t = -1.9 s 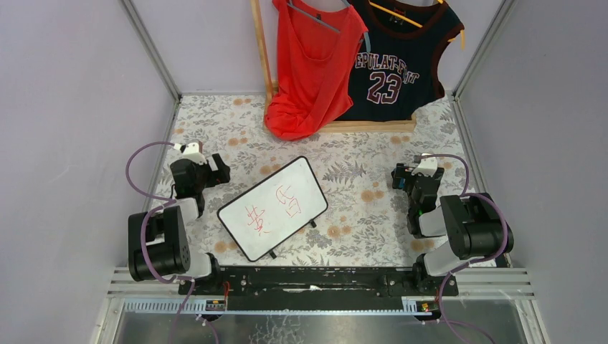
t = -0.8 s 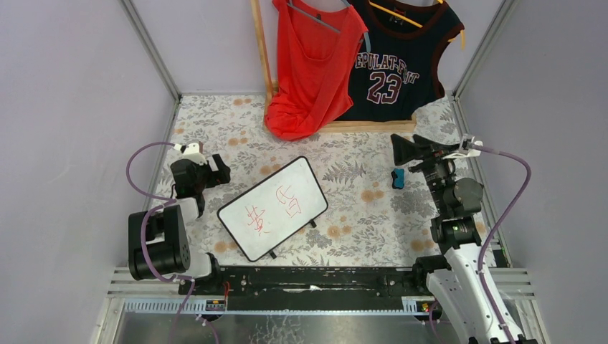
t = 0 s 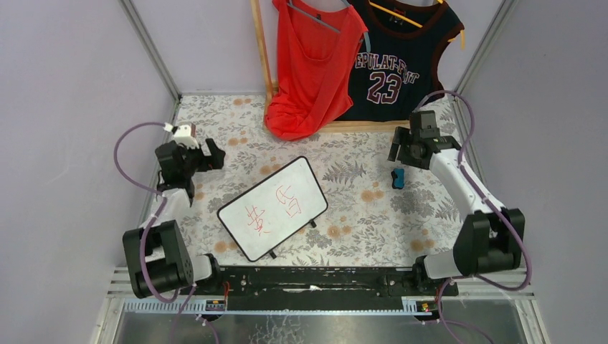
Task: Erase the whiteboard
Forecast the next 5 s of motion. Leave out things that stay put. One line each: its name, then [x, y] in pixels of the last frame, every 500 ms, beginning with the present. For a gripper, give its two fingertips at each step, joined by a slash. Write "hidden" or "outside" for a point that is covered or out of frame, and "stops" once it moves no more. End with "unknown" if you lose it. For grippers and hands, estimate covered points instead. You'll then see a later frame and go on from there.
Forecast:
blue eraser: [398, 178] [398, 178] [398, 178] [398, 178] [398, 178] [394, 180] [374, 185] [356, 190] [340, 195] [337, 194] [334, 192]
robot's left gripper: [200, 151]/[224, 151] [196, 145]/[221, 150] [197, 151]/[222, 157] [199, 152]/[223, 157] [200, 153]/[225, 159] [203, 151]/[227, 159] [212, 151]/[232, 161] [219, 146]/[232, 159] [243, 160]/[252, 176] [252, 168]/[258, 182] [261, 180]/[265, 189]
robot's right gripper: [391, 157]/[411, 163] [386, 170]/[403, 173] [388, 173]/[405, 177] [393, 175]/[407, 178] [394, 177]/[403, 180] [392, 180]/[398, 181] [369, 182]/[374, 182] [344, 207]/[350, 206] [339, 197]/[344, 195] [336, 196]/[341, 194] [334, 194]/[339, 192]

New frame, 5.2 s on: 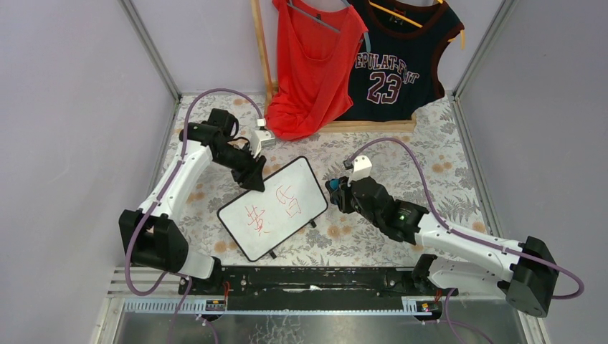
blue eraser: [333, 191] [330, 190] [326, 185] [317, 182] [299, 188] [285, 196] [278, 200] [286, 195] [280, 200] [274, 205] [290, 198]
robot's right gripper: [333, 194]/[338, 192] [329, 197]/[334, 195] [325, 187]/[330, 185] [316, 184]/[321, 181] [301, 191]/[306, 189] [281, 201]/[285, 197] [276, 204]/[281, 200] [291, 195]/[296, 192] [283, 202]/[287, 199] [269, 211]/[273, 208] [297, 199]/[302, 197]

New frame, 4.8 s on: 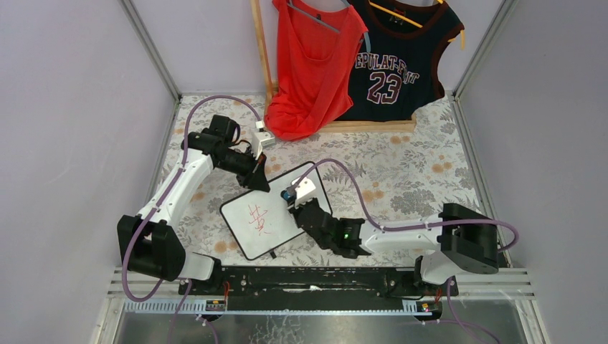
blue eraser: [289, 199] [293, 197] [277, 205] [297, 187] [290, 186] [277, 192] [300, 190] [307, 194] [312, 201] [306, 205] [276, 223]
robot's right gripper: [291, 202]/[295, 199] [295, 201]/[299, 199] [282, 206]/[286, 203] [300, 190]/[304, 187] [295, 189]/[300, 186] [275, 196]/[279, 193] [306, 196]/[310, 194] [289, 211]/[293, 208] [304, 214]/[308, 212] [311, 212]/[315, 210] [278, 228]/[282, 224]

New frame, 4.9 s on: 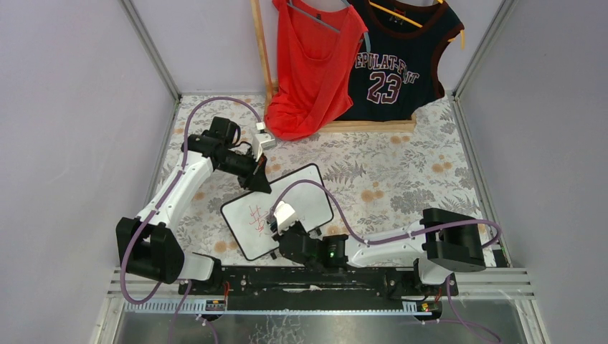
blue eraser: [274, 225] [297, 209] [305, 203] [292, 214] [307, 216] [301, 212] [270, 224] [246, 229] [237, 227] [262, 213] [238, 219]
robot's right gripper: [277, 229]/[281, 225] [292, 215]/[296, 213] [314, 201]/[319, 199] [291, 223]/[295, 220] [306, 221]/[310, 219] [314, 218]/[318, 216] [286, 227]/[289, 224] [251, 234]/[255, 230] [242, 233]/[246, 229] [272, 216]/[276, 213] [246, 222]/[250, 218]

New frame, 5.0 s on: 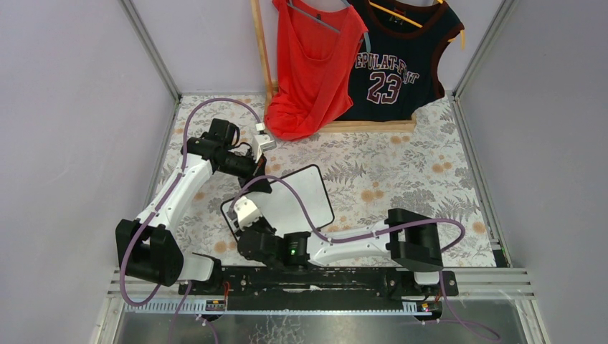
blue eraser: [236, 220] [253, 211] [235, 210] [252, 205] [255, 211] [250, 220] [277, 218] [247, 232] [270, 224] [300, 208] [362, 184]
robot's right gripper: [245, 222]/[249, 219] [267, 212]/[271, 210] [245, 212]/[249, 209] [250, 213]/[255, 210] [277, 210]/[281, 207] [251, 229]/[255, 226] [291, 225]/[295, 223] [255, 240]/[259, 237] [281, 236]/[285, 234] [302, 222]/[307, 220] [369, 167]/[374, 167]

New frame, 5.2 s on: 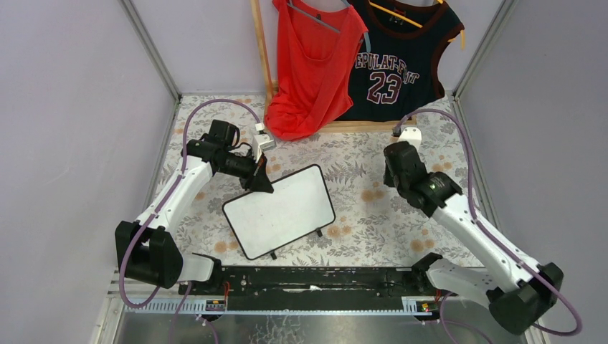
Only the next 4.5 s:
blue eraser: [390, 175] [388, 182] [380, 187] stops
robot's left gripper: [274, 191]/[274, 191] [274, 191]/[274, 191] [275, 191]/[275, 191] [275, 191]/[275, 191] [272, 197]/[275, 202] [271, 193]/[275, 201] [266, 169]/[276, 183] [203, 127]/[226, 129] [200, 157]/[221, 152] [204, 163]/[225, 159]
robot's right gripper: [388, 170]/[393, 171] [384, 181]/[388, 182] [377, 187]/[381, 188] [369, 190]/[387, 191] [370, 184]/[389, 185] [371, 185]/[390, 187] [377, 183]/[396, 185] [386, 181]/[405, 183] [392, 177]/[411, 182] [399, 171]/[417, 177]

